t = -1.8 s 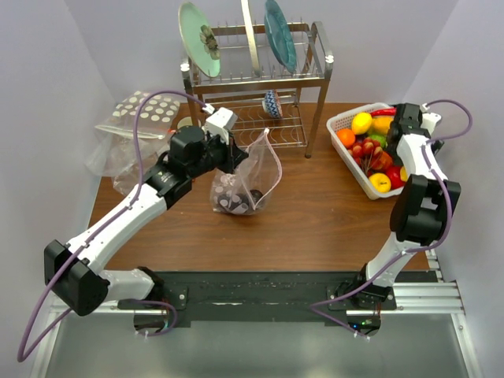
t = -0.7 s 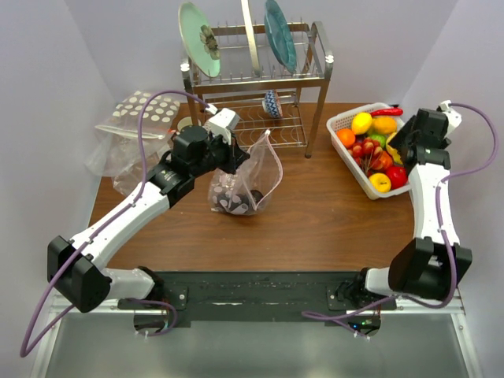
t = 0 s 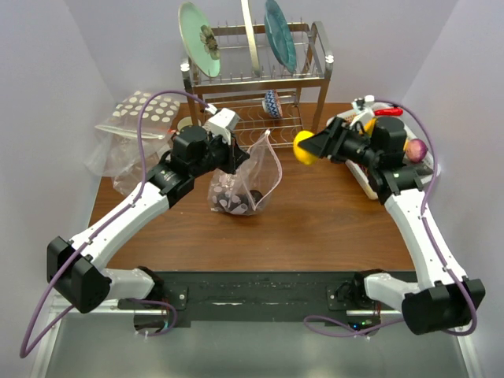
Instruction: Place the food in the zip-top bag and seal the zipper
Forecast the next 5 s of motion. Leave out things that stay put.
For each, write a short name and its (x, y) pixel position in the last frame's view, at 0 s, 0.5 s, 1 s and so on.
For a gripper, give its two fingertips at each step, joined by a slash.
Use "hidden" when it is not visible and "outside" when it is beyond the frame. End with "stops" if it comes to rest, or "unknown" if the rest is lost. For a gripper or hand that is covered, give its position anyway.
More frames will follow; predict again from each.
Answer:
clear dotted zip-top bag: (247, 178) (240, 177) (238, 169) (231, 183) (231, 183) (231, 183) (238, 178) (250, 172) (277, 166) (234, 158) (240, 171)
round yellow fruit: (305, 147) (256, 175) (254, 163) (251, 184) (250, 187) (250, 188) (245, 190) (235, 194) (286, 186) (213, 177) (218, 186)
robot's left gripper: (248, 154)/(248, 154) (247, 153)/(247, 153) (246, 152)/(246, 152) (249, 155)/(249, 155) (242, 152)/(242, 152) (242, 152)/(242, 152) (244, 152)/(244, 152) (247, 151)/(247, 151) (245, 150)/(245, 150) (232, 139)/(232, 139) (244, 151)/(244, 151)
robot's right gripper: (301, 143)/(312, 147) (252, 173)/(263, 172) (248, 161)/(262, 162) (237, 160)/(256, 162) (264, 151)/(284, 150) (269, 174)/(280, 173) (277, 152)/(277, 152) (285, 156)/(285, 156) (289, 148)/(289, 148) (271, 159)/(281, 158) (287, 163)/(308, 160)

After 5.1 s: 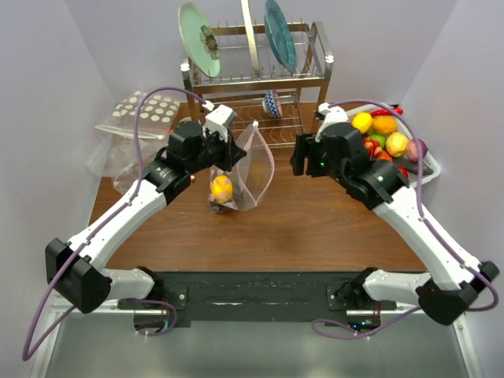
red lychee bunch: (366, 153) (366, 153) (366, 153) (366, 153) (365, 153) (375, 133) (348, 126) (301, 125) (272, 140) (262, 161) (260, 170)
robot's right gripper: (293, 160)/(315, 157) (350, 151)/(372, 157) (370, 154)/(384, 160) (363, 162)/(373, 167) (366, 169)/(366, 169) (380, 147)/(380, 147) (356, 134)/(356, 134) (306, 134)/(306, 134) (276, 154)/(276, 154) (273, 174)/(273, 174) (276, 181)/(276, 181)

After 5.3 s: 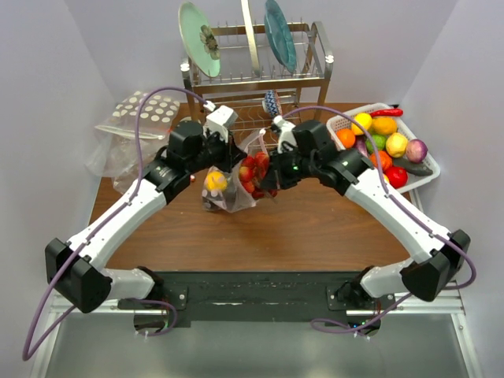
clear dotted zip-top bag: (234, 176) (237, 175) (236, 176) (235, 179) (252, 182) (258, 183) (268, 173) (252, 172) (227, 175) (227, 179) (228, 181)
round yellow fruit: (216, 182) (220, 182) (220, 185) (219, 193) (234, 198) (241, 201) (259, 198) (237, 194) (198, 181) stops
red lychee bunch: (257, 174) (256, 172) (248, 172) (239, 176) (255, 184) (261, 187) (269, 179) (252, 182) (217, 178) (221, 180) (225, 180)
robot's left gripper: (246, 154)/(246, 154) (251, 156)/(251, 156) (258, 159)/(258, 159) (259, 159)/(259, 159) (252, 148)/(252, 148) (252, 148)/(252, 148) (250, 147)/(250, 147) (236, 139)/(236, 139) (232, 136)/(232, 136) (242, 150)/(242, 150) (241, 151)/(241, 151)
robot's right gripper: (262, 185)/(262, 185) (255, 186)/(255, 186) (249, 165)/(249, 165) (242, 170)/(245, 170) (262, 162)/(274, 161) (281, 171)/(292, 169) (285, 160)/(285, 160) (284, 150)/(284, 150) (269, 165)/(282, 163) (321, 148)/(335, 148) (357, 137)/(375, 145)

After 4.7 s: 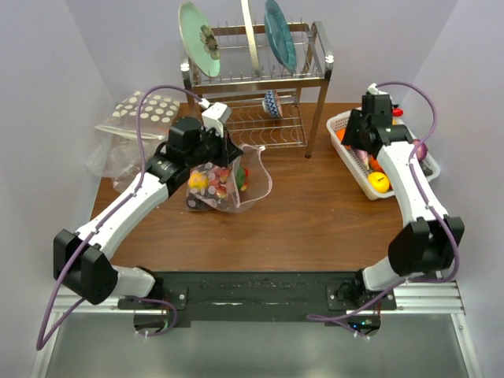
orange: (345, 139) (345, 139) (346, 141) (349, 141) (341, 136) (280, 160) (249, 184) (238, 197) (233, 199) stops
yellow lemon: hidden (360, 124) hidden hidden hidden (346, 142) stops
red chili pepper: (386, 112) hidden (386, 112) (385, 112) hidden (376, 116) (364, 119) (364, 120) (363, 120) hidden (363, 120)
robot's right gripper: (347, 141)/(361, 144) (348, 134)/(370, 145) (338, 132)/(356, 144) (344, 135)/(359, 145) (331, 130)/(348, 137) (271, 165)/(287, 163) (242, 184)/(257, 179) (234, 178)/(256, 172) (294, 138)/(324, 137) (348, 126)/(374, 137) (362, 127)/(378, 146)

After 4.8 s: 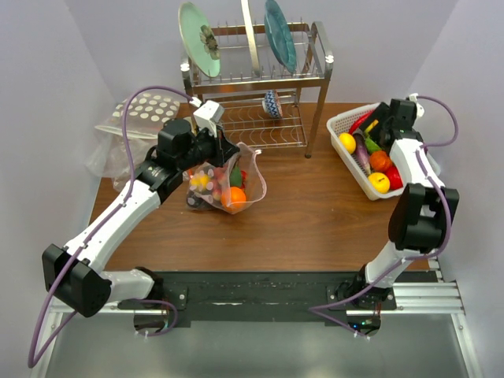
yellow-orange mango: (385, 126) (385, 126) (388, 124) (390, 122) hidden hidden hidden hidden hidden (301, 145) (254, 174)
yellow lemon: (346, 143) (346, 143) (349, 138) (352, 133) (351, 132) (350, 130) (350, 131) (350, 133) (350, 133) hidden (350, 133)
red chili pepper: (363, 120) (364, 120) (367, 116) (372, 113) (371, 114) (370, 114) (368, 113) hidden hidden (368, 113) (368, 113)
purple eggplant: (362, 154) (362, 154) (363, 150) (365, 146) (365, 145) (362, 143) (362, 144) (363, 144) (363, 144) hidden (363, 144)
yellow apple: (378, 183) (378, 183) (377, 178) (377, 174) (376, 173) (376, 173) (376, 172) (376, 172) (376, 172) hidden (376, 172)
robot's right gripper: (363, 127)/(382, 143) (369, 122)/(378, 144) (380, 118)/(385, 141) (383, 115)/(389, 137) (384, 94)/(401, 113) (382, 111)/(401, 125) (384, 117)/(397, 126) (380, 102)/(395, 110) (343, 118)/(360, 124) (295, 149)/(308, 149) (251, 177)/(263, 174)

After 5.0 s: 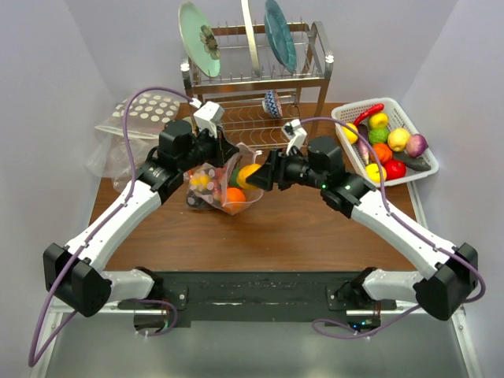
clear dotted zip-top bag: (227, 182) (229, 182) (234, 182) (237, 185) stops
red lychee bunch: (226, 181) (228, 181) (235, 182) (238, 183) stops
yellow-orange mango: (250, 176) (237, 181) (218, 188) (219, 191) stops
yellow lemon: (350, 133) (350, 133) (350, 133) (350, 133) (350, 133) (350, 133) (350, 133) (350, 133) (356, 124) (346, 117) (283, 150)
robot's right gripper: (248, 179)/(260, 176) (233, 181)/(246, 178) (219, 179)/(240, 175) (249, 163)/(274, 155) (330, 132)/(360, 136) (351, 132)/(374, 144) (348, 122)/(364, 138) (344, 126)/(356, 140) (355, 112)/(369, 125) (340, 115)/(355, 124) (273, 156)/(285, 151)

